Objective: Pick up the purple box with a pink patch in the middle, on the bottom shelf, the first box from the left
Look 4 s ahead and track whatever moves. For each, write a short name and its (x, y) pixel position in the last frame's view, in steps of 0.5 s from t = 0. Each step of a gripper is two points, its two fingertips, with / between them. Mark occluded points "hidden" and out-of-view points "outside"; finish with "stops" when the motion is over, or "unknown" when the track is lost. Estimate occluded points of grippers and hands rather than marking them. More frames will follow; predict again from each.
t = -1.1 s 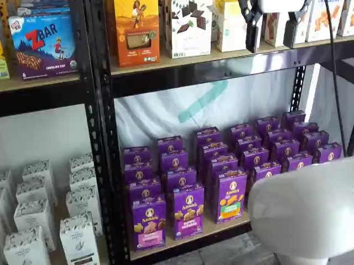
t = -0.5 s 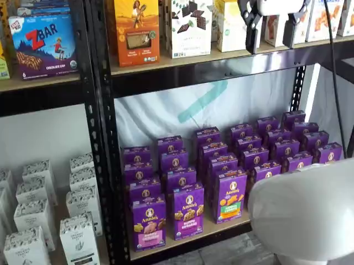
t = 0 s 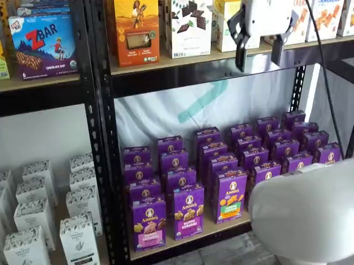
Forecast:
robot gripper: (241, 71)/(276, 65) (228, 105)/(262, 99) (215, 136)/(247, 131) (204, 166)/(235, 161) (195, 193)/(225, 187) (191, 209)/(220, 202) (187, 217)/(214, 211) (181, 221)/(207, 216) (174, 218)/(198, 212)

